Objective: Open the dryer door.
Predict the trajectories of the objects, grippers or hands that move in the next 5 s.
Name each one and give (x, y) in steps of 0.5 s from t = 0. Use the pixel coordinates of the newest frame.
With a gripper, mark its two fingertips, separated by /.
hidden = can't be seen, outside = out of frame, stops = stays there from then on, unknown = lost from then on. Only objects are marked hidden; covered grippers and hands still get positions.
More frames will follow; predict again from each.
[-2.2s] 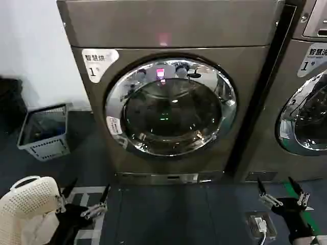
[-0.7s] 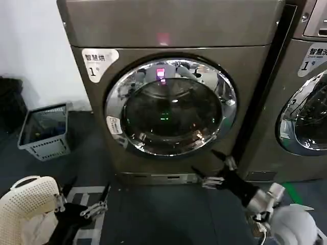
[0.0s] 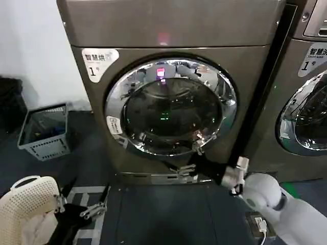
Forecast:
round chrome and glass dryer door: (171, 107) (171, 107) (171, 107) (171, 107) (171, 107) (171, 107) (171, 108) (170, 111) (170, 116) (175, 130) (180, 143)
robot's left gripper: (78, 173)/(105, 177) (79, 173)/(105, 177) (78, 173)/(105, 177) (78, 173)/(104, 177) (78, 173)/(104, 177) (77, 173)/(104, 177) (73, 172)/(99, 175) (63, 165)/(90, 167) (46, 155)/(72, 158) (44, 143)/(67, 146) (72, 135)/(91, 143)
robot's right gripper: (155, 151)/(165, 135) (142, 145)/(151, 130) (130, 141)/(140, 126) (119, 137)/(130, 122) (111, 136)/(121, 121) (106, 135)/(116, 121) (101, 138)/(111, 123) (102, 146)/(110, 130) (109, 161)/(113, 143) (129, 187)/(125, 164) (162, 223)/(150, 194)

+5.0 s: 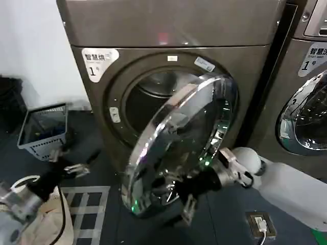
round chrome and glass dryer door: (180, 143) (197, 160) (217, 167) (221, 169) (224, 169) (243, 171) (264, 171) (281, 168) (290, 162) (298, 154) (298, 138)
robot's left gripper: (72, 135)/(91, 143) (110, 139)/(124, 155) (142, 158)/(152, 180) (165, 159)/(175, 184) (186, 161)/(194, 187) (202, 157)/(211, 185) (223, 157)/(234, 186) (245, 155)/(255, 185) (269, 152)/(279, 182) (275, 138)/(284, 164) (264, 128)/(275, 151)
robot's right gripper: (162, 223)/(150, 194) outside/(177, 226) outside/(201, 223) (244, 214)/(234, 187) (290, 171)/(293, 155) outside outside outside outside outside outside

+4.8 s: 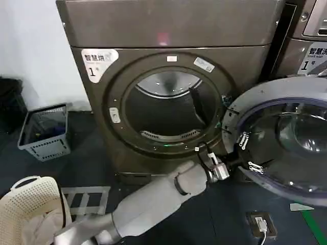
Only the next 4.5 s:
round chrome and glass dryer door: (299, 141) (297, 134) stops
robot's left gripper: (266, 129)/(276, 152) (264, 128)/(274, 151) (255, 141)/(265, 165) (219, 161)/(230, 188) (148, 154)/(162, 170) (99, 158)/(115, 164) (50, 196)/(70, 192) (30, 216)/(51, 206) (19, 221)/(41, 208) (16, 227)/(38, 212)

